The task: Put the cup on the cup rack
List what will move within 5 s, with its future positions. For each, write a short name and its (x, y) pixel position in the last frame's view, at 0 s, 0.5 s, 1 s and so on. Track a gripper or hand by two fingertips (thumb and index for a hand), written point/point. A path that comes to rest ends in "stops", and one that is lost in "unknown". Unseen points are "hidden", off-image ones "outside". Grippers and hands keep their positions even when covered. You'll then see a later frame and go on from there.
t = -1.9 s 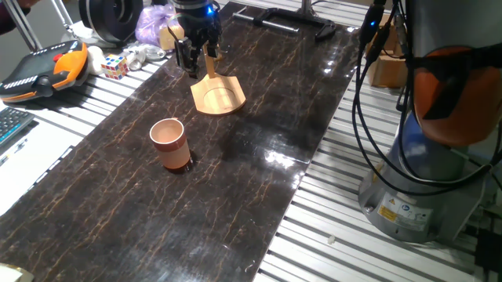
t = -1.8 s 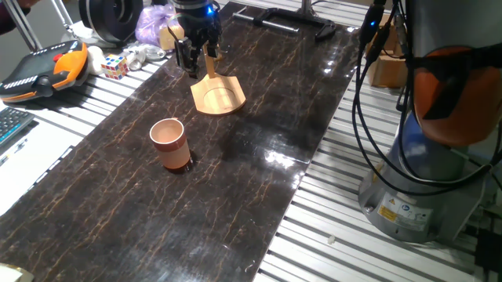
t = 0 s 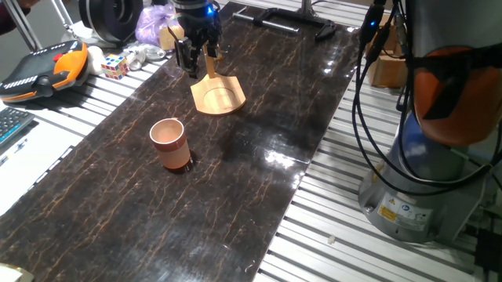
gripper: (195, 79)/(213, 58) (195, 79)/(213, 58) (195, 79)/(213, 58) (196, 78)/(212, 63) (201, 75)/(207, 70) (204, 73)/(204, 73) (200, 77)/(201, 77) (191, 84)/(192, 84) (184, 93)/(184, 93) (180, 100)/(180, 100) (177, 106)/(178, 106)

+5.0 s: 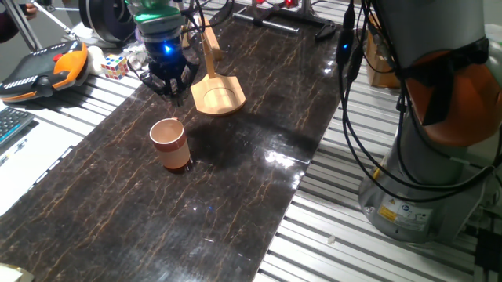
human hand: (31, 9)/(35, 5) (31, 10)/(35, 6) (31, 11)/(35, 7) (32, 8)/(37, 4) (38, 4)/(44, 1) (39, 3)/(45, 0) (36, 4)/(41, 0) (33, 5)/(38, 1) (31, 5)/(35, 1) stops
gripper: (177, 106)/(178, 106) (177, 110)/(178, 110) (178, 111)/(178, 111) (179, 109)/(180, 109) (180, 109)/(180, 109) (180, 109)/(180, 109) (169, 116)/(169, 116) (159, 121)/(159, 121) (153, 125)/(156, 124) (143, 130)/(158, 126) (143, 134)/(157, 130)

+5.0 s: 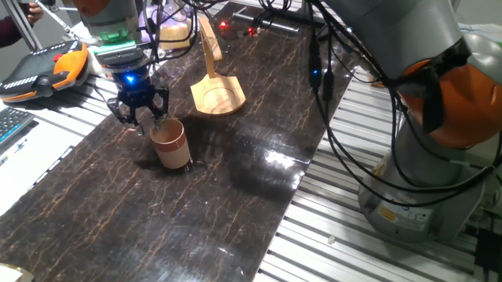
red and beige mug: (170, 143) (170, 143) (170, 143) (170, 143) (170, 143) (171, 143) (173, 141) (173, 138) (173, 125) (173, 114) (173, 104)
gripper: (143, 134)/(157, 130) (144, 136)/(159, 133) (148, 139)/(162, 137) (149, 140)/(162, 138) (150, 140)/(161, 138) (151, 140)/(159, 138) (154, 139)/(155, 138) (155, 136)/(156, 136) (155, 124)/(156, 124) (156, 112)/(157, 112) (156, 104)/(157, 104)

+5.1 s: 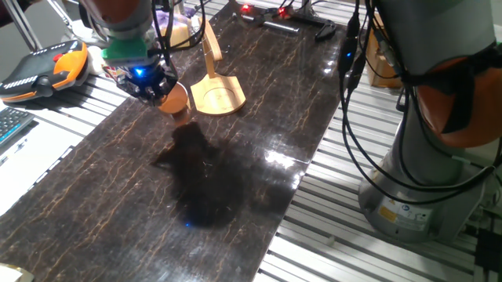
red and beige mug: (173, 102) (175, 97) (176, 94) (176, 95) (173, 87) (170, 76) (170, 70) (173, 67) (175, 64) (178, 61) (180, 60)
human hand: outside outside outside (35, 13)/(40, 10) (34, 11)/(40, 8) (34, 8)/(39, 5) (36, 5)/(41, 2) outside outside (38, 2)/(43, 0) outside
gripper: (155, 104)/(157, 104) (156, 97)/(157, 97) (156, 96)/(157, 96) (156, 96)/(157, 96) (153, 88)/(154, 88) (151, 78)/(152, 78) (152, 71)/(153, 71) (155, 68)/(156, 68) (157, 65)/(158, 65) (161, 61)/(162, 61) (162, 61)/(163, 61)

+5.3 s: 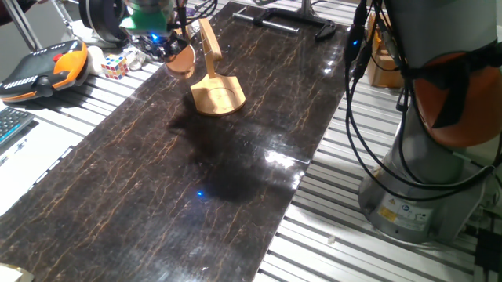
red and beige mug: (180, 59) (182, 58) (183, 56) (183, 56) (184, 55) (184, 55) (186, 54) (187, 54) stops
gripper: (163, 60)/(164, 60) (166, 59)/(167, 60) (166, 59)/(167, 59) (167, 58)/(168, 58) (167, 58)/(168, 58) (168, 58)/(169, 58) (169, 57)/(170, 57) (172, 58)/(173, 58) stops

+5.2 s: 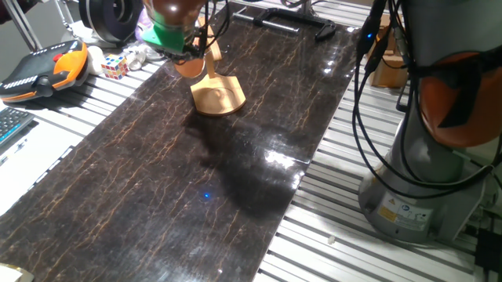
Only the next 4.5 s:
red and beige mug: (191, 56) (191, 57) (193, 60) (213, 61) (207, 62) stops
gripper: (174, 60)/(175, 60) (172, 59)/(177, 61) (172, 59)/(178, 60) (172, 60)/(177, 61) (172, 61)/(172, 61) (164, 63)/(164, 63) (164, 66)/(164, 66) (167, 72)/(167, 72) (171, 73)/(171, 73) (175, 75)/(175, 75)

